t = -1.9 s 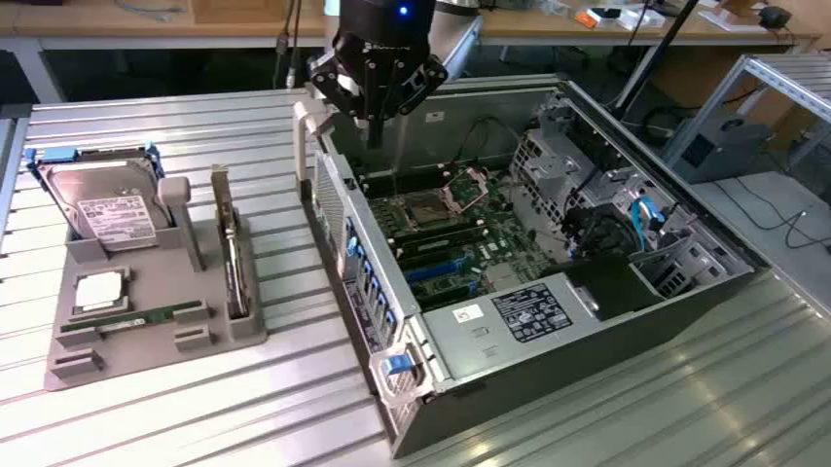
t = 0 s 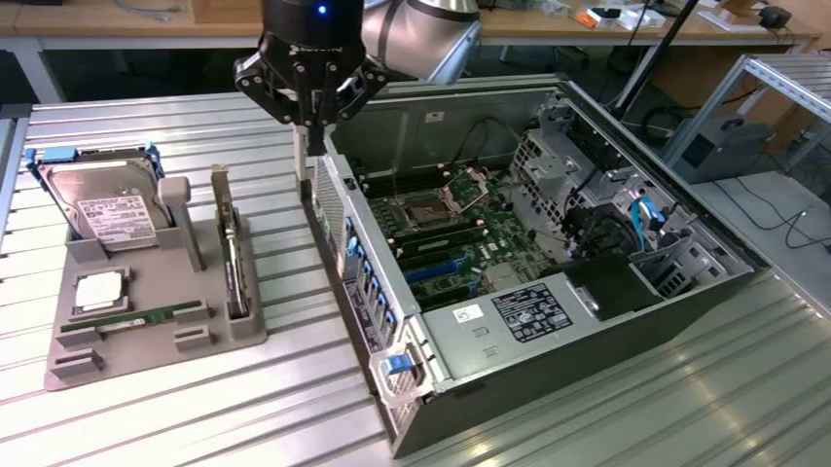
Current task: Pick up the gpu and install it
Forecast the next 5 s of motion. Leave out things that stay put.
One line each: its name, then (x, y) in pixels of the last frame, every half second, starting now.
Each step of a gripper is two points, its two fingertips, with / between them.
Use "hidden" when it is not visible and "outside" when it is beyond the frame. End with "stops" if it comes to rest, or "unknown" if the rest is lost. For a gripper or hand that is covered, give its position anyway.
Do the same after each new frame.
gripper: (312, 149)/(312, 149) (302, 150)/(301, 150) (291, 151)/(291, 151) (276, 153)/(275, 153) (262, 154)/(262, 154) (245, 156)/(245, 156) (230, 158)/(230, 158) (230, 158)/(230, 158) (231, 158)/(229, 158) (248, 156)/(211, 159) (247, 157)/(209, 160)

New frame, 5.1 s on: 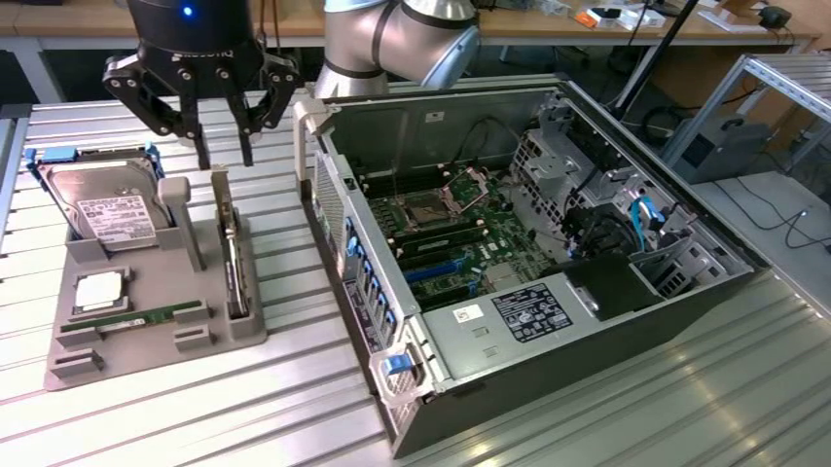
gripper: (245, 158)/(208, 161) (245, 167)/(208, 170) (246, 175)/(210, 178) (247, 179)/(211, 182) (247, 183)/(211, 187) (248, 190)/(213, 193) (248, 194)/(213, 197) (248, 197)/(214, 201) (248, 202)/(214, 205) (249, 207)/(215, 211) (249, 211)/(216, 215)

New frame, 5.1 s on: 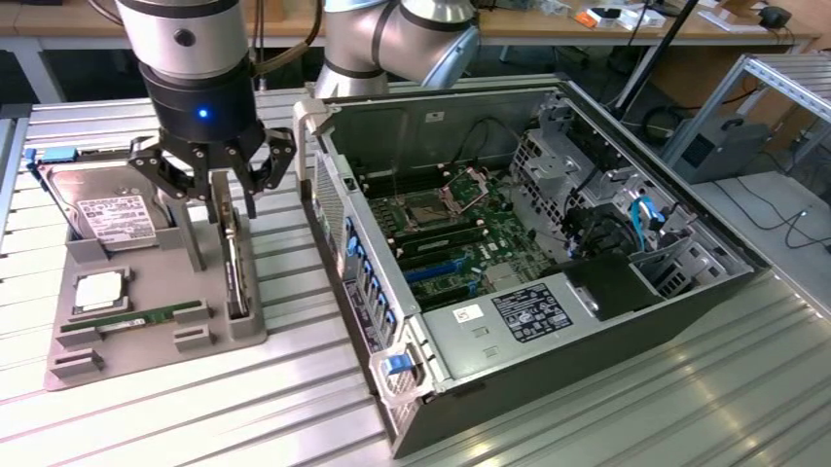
gripper: (249, 212)/(216, 216) (250, 217)/(217, 221) (250, 222)/(218, 226) (250, 231)/(218, 236) (249, 235)/(217, 239) (249, 240)/(218, 244) (248, 247)/(217, 251) (248, 253)/(218, 258) (248, 254)/(218, 258) (248, 252)/(218, 257) (241, 254)/(225, 256)

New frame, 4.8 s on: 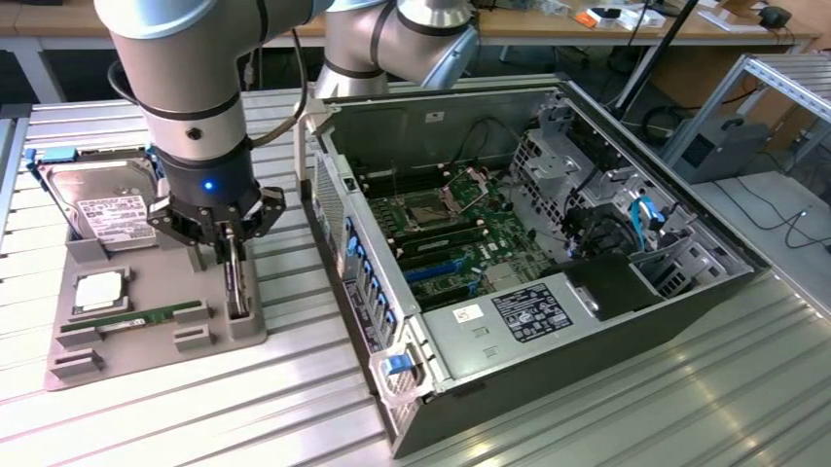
graphics card with metal bracket: (232, 258) (232, 258) (232, 256) (231, 252) (231, 248) (230, 243) (229, 239) (228, 234) (227, 230) (226, 226) (226, 222)
gripper: (244, 253)/(222, 257) (241, 254)/(225, 256) (240, 252)/(225, 254) (239, 246)/(224, 248) (239, 242)/(223, 244) (238, 238)/(222, 240) (237, 233)/(220, 235) (236, 227)/(219, 229) (235, 222)/(218, 224) (234, 217)/(217, 219) (233, 213)/(216, 215)

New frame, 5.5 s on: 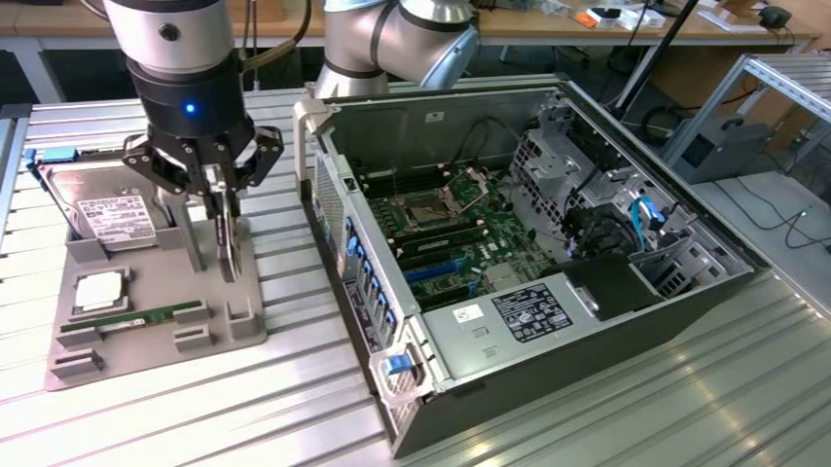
graphics card with metal bracket: (225, 218) (223, 214) (222, 210) (222, 206) (221, 201) (219, 196) (219, 189) (217, 185) (217, 182) (215, 176) (214, 171)
gripper: (232, 208)/(215, 210) (231, 204)/(214, 206) (230, 199)/(212, 201) (230, 196)/(212, 198) (229, 190)/(210, 192) (228, 184)/(209, 186) (226, 178)/(207, 179) (225, 173)/(206, 174) (225, 169)/(205, 171) (223, 161)/(203, 163) (222, 157)/(202, 158)

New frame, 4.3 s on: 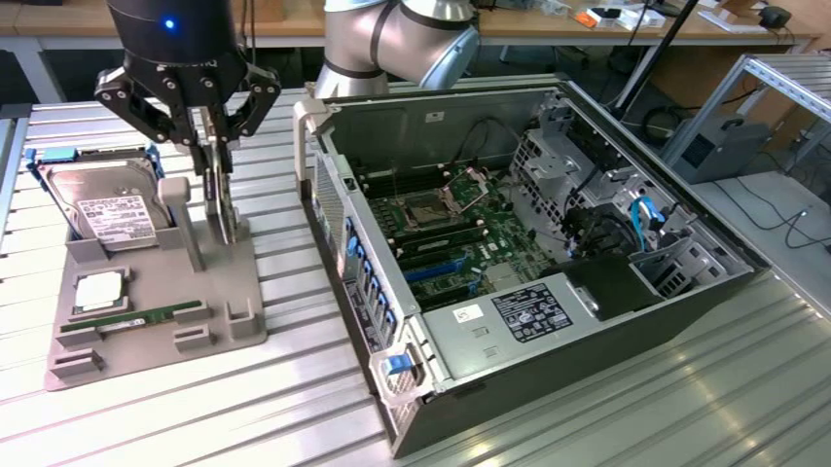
graphics card with metal bracket: (216, 178) (215, 173) (214, 168) (213, 164) (212, 160) (211, 156) (210, 152) (209, 148) (208, 144) (207, 139) (205, 134)
gripper: (224, 164)/(204, 165) (223, 159)/(203, 161) (222, 153)/(202, 155) (220, 147)/(200, 149) (220, 144)/(199, 146) (219, 139)/(198, 140) (218, 135)/(197, 136) (217, 129)/(196, 131) (216, 126)/(195, 127) (215, 121)/(194, 122) (214, 115)/(192, 116)

